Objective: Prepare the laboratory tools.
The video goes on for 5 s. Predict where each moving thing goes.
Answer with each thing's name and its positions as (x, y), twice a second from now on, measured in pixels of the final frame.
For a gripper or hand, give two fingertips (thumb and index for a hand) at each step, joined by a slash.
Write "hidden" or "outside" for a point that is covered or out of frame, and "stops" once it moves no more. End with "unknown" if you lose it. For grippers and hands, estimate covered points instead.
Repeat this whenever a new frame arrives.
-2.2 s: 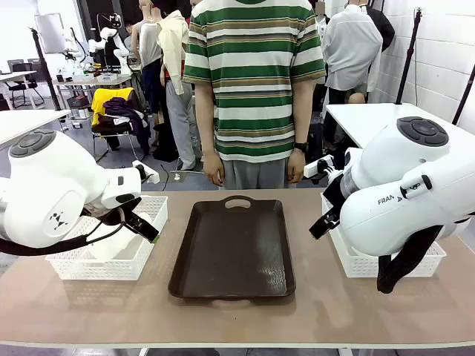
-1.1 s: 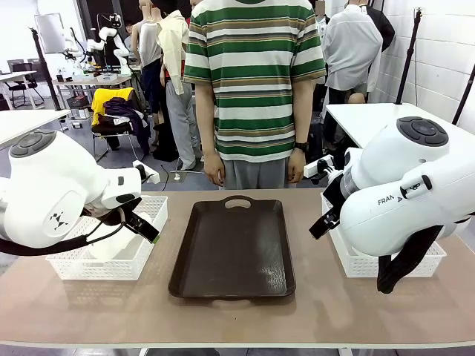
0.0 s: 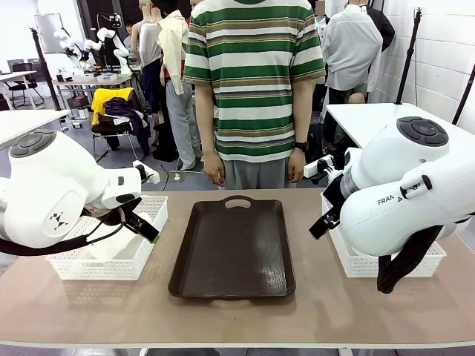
hand on the left: (223, 179)/(222, 185) (223, 179)/(222, 185) (223, 179)/(222, 185) (223, 179)/(222, 185) (223, 179)/(221, 185) (223, 179)/(221, 185) (222, 179)/(221, 185) (221, 179)/(221, 185) (218, 179)/(217, 185) (205, 178)/(204, 185) (199, 178)/(199, 185)
hand on the right: (289, 178)/(291, 182) (289, 178)/(291, 182) (289, 177)/(290, 182) (289, 177)/(290, 182) (289, 177)/(290, 182) (289, 177)/(290, 182) (290, 176)/(291, 181) (291, 174)/(292, 180) (319, 156)/(330, 164) (319, 162)/(338, 173) (318, 165)/(339, 177)
robot's left gripper: (156, 240)/(132, 225) (154, 237)/(131, 222) (144, 204)/(122, 195) (106, 193)/(95, 190) (88, 183)/(79, 182) (75, 181)/(66, 179) (73, 179)/(64, 179) stops
robot's right gripper: (339, 218)/(314, 235) (339, 215)/(314, 231) (354, 180)/(328, 189) (389, 164)/(370, 162) (409, 158)/(397, 153) (411, 157)/(402, 151) (412, 158)/(403, 151) stops

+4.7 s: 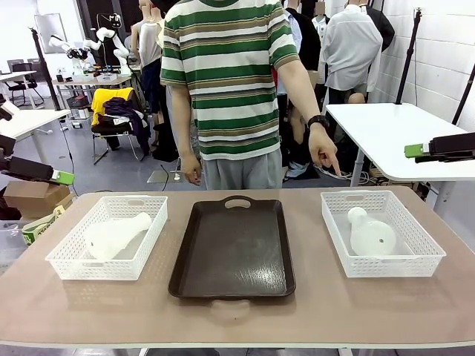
hand on the left: (200, 178)/(199, 185) (199, 178)/(198, 186) (201, 178)/(200, 185) (213, 177)/(211, 184) (219, 178)/(217, 184) (218, 178)/(217, 185) (218, 178)/(217, 185) (219, 178)/(217, 185) stops
hand on the right: (320, 165)/(341, 177) (318, 166)/(338, 177) (317, 167)/(337, 178) (322, 166)/(343, 178) (324, 165)/(344, 177) (323, 165)/(342, 177) (311, 163)/(317, 168) (295, 172)/(296, 177) (295, 174)/(296, 179) stops
robot's right gripper: (415, 158)/(406, 152) (416, 159)/(407, 152) (416, 159)/(407, 152) (415, 159)/(407, 153) (414, 161)/(405, 154) (408, 160)/(389, 154) (392, 165)/(363, 169) (369, 188)/(340, 192) (376, 197)/(347, 202) (382, 203)/(353, 207) (383, 202)/(355, 206)

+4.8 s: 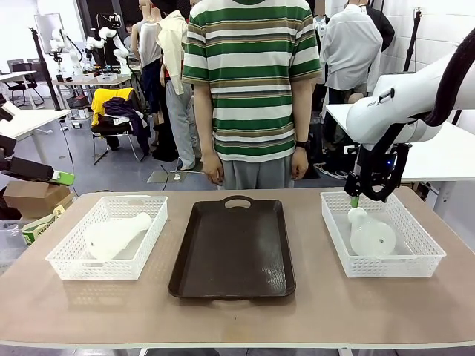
translucent white conical flask: (371, 234) (371, 234) (371, 234) (371, 234) (372, 234) (379, 233) (384, 233) stops
hand on the left: (222, 179)/(221, 185) (222, 179)/(221, 185) (221, 179)/(221, 185) (221, 179)/(220, 185) (223, 179)/(222, 185) (223, 179)/(222, 185) (223, 179)/(221, 185) (222, 178)/(221, 185) (222, 178)/(220, 185) (218, 156)/(215, 166) (209, 168)/(203, 184)
robot's right gripper: (383, 202)/(355, 206) (381, 204)/(353, 208) (375, 209)/(348, 213) (373, 215)/(345, 218) (374, 216)/(348, 220) (371, 218)/(355, 221) stops

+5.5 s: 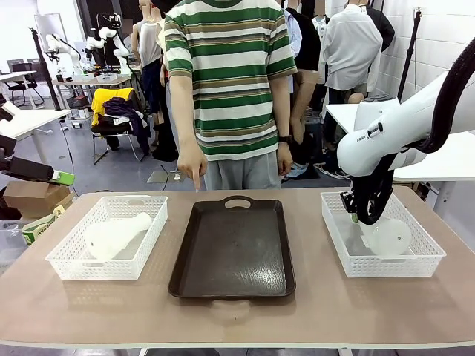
translucent white conical flask: (384, 233) (386, 233) (389, 233) (396, 225) (393, 181) (328, 165) (284, 185) (256, 206) stops
hand on the left: (203, 174)/(197, 191) (205, 173)/(200, 190) (208, 173)/(203, 190) (210, 172)/(205, 189) (210, 171)/(204, 189) (210, 170)/(205, 187) (214, 143)/(203, 138) (217, 116)/(200, 90) stops
robot's right gripper: (371, 218)/(356, 221) (371, 218)/(356, 221) (371, 218)/(356, 221) (383, 214)/(367, 216) (389, 165)/(370, 167) (316, 140)/(298, 143) (256, 172)/(238, 175) (247, 189)/(230, 192) stops

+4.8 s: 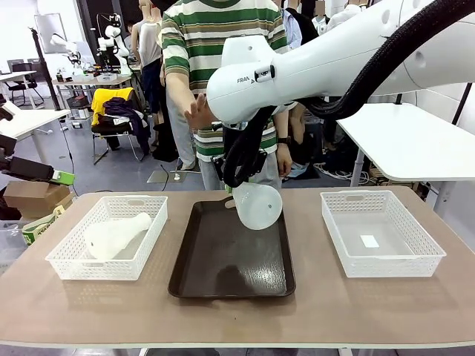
hand on the left: (218, 116)/(202, 94) (218, 112)/(205, 88) (219, 115)/(206, 93) (221, 115)/(209, 94) (222, 115)/(209, 95) (222, 121)/(210, 108) (224, 139)/(223, 152) (228, 123)/(233, 132) (225, 121)/(223, 131) (222, 119)/(213, 130) (219, 118)/(208, 128)
hand on the right: (281, 172)/(282, 177) (286, 172)/(286, 177) (289, 176)/(290, 181) (292, 175)/(292, 180) (293, 174)/(293, 179) (294, 174)/(294, 179) (295, 174)/(295, 179) (293, 174)/(294, 179) (287, 173)/(288, 178) (281, 172)/(282, 177) (280, 172)/(281, 177)

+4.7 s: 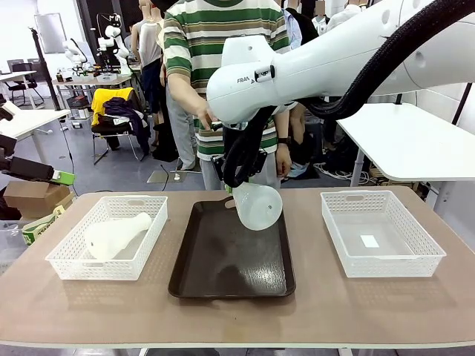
translucent white conical flask: (255, 203) (255, 203) (255, 203) (250, 200) (237, 191) (223, 182) (220, 183) (222, 185) (222, 191) stops
hand on the left: (220, 119)/(209, 129) (217, 118)/(207, 128) (214, 116)/(205, 127) (215, 120)/(207, 131) (221, 132)/(216, 145) (228, 143)/(226, 158) (217, 171)/(217, 181) (223, 176)/(221, 183) stops
hand on the right: (278, 172)/(280, 177) (281, 172)/(282, 178) (283, 173)/(284, 178) (286, 173)/(287, 178) (290, 174)/(290, 178) (293, 174)/(293, 179) stops
robot's right gripper: (246, 187)/(230, 191) (246, 187)/(230, 191) (246, 187)/(230, 191) (244, 187)/(228, 190) (222, 164)/(208, 166) (208, 161)/(199, 163) (204, 157)/(203, 160) (207, 159)/(207, 163) (204, 159)/(206, 164) (216, 169)/(221, 177) (219, 161)/(220, 168)

